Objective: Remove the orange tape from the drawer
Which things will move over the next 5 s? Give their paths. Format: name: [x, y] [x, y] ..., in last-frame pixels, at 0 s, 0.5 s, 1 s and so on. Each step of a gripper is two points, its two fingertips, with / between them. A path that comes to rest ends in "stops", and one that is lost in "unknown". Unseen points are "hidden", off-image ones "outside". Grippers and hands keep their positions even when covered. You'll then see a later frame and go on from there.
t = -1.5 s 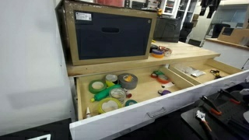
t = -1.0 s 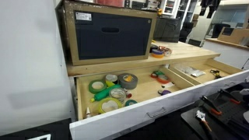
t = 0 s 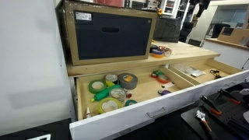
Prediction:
gripper: [197, 17]/[190, 14] [178, 24]/[170, 22] [173, 31]/[165, 31] [177, 41]/[169, 42] [178, 34]/[171, 34] [178, 35]/[171, 35] [178, 42]/[171, 43] [179, 53]/[173, 56] [182, 59]/[176, 63] [178, 60]/[173, 63] [176, 70]/[171, 74]

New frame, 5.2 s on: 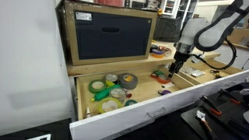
orange tape roll: [163, 79] [163, 79] [163, 79] [163, 79] [163, 79] [163, 80] [164, 80] [168, 79] [172, 79] [176, 77] [182, 72]
gripper: [175, 73]/[170, 77] [170, 75]/[166, 79] [161, 79]/[158, 84] [160, 78]/[158, 84] [164, 77]/[162, 82] [162, 79]/[160, 83] [160, 82]/[159, 85] [158, 83]/[158, 84] [165, 80]/[165, 81] [178, 81]/[178, 82] [182, 75]/[181, 76]

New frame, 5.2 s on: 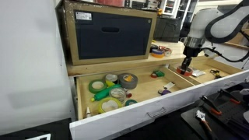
orange tape roll: [184, 71] [184, 62] [183, 53] [186, 50] [188, 48] [186, 47] [185, 47] [185, 46] [184, 45] [180, 47] [177, 48]
gripper: [182, 73]/[182, 74] [181, 62]/[180, 62] [180, 54]/[179, 55] [185, 50]/[185, 51] [187, 49]/[187, 50] [183, 48]/[183, 48] [183, 47]/[182, 47] [183, 46]/[183, 46] [184, 46]/[183, 46] [179, 48]/[179, 49] [174, 50]/[175, 50]

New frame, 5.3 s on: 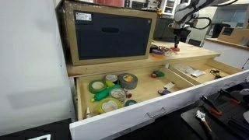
orange tape roll: [175, 49] [171, 50] [167, 50] stops
gripper: [176, 47]/[176, 48] [177, 43]/[177, 45] [179, 42]/[176, 43] [178, 45]/[172, 45] [178, 43]/[172, 44] [180, 43]/[174, 43] [184, 43]/[178, 42] [187, 44]/[180, 44] [187, 50]/[181, 50] [187, 50]/[179, 50] [195, 43]/[185, 43]

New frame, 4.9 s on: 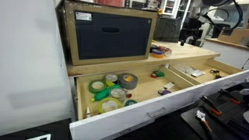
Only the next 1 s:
gripper: [192, 45]/[182, 45] [204, 32]/[193, 32] [206, 23]/[195, 23]

